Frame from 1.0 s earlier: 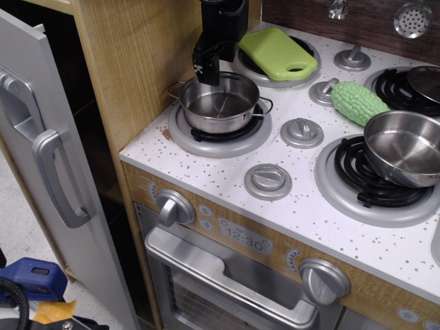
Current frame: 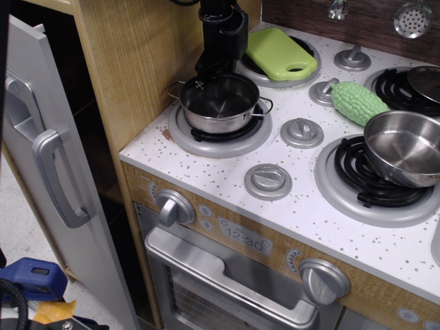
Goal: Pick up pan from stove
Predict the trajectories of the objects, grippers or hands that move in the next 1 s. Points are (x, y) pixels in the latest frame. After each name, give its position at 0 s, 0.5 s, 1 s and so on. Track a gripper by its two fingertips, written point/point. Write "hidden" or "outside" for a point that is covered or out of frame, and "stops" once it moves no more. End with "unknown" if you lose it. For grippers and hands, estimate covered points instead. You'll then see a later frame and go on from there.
small steel two-handled pan: (219, 102) (213, 99) (220, 88)
black robot gripper: (208, 98)/(228, 74) (219, 88)/(225, 82) (229, 75)/(235, 69)

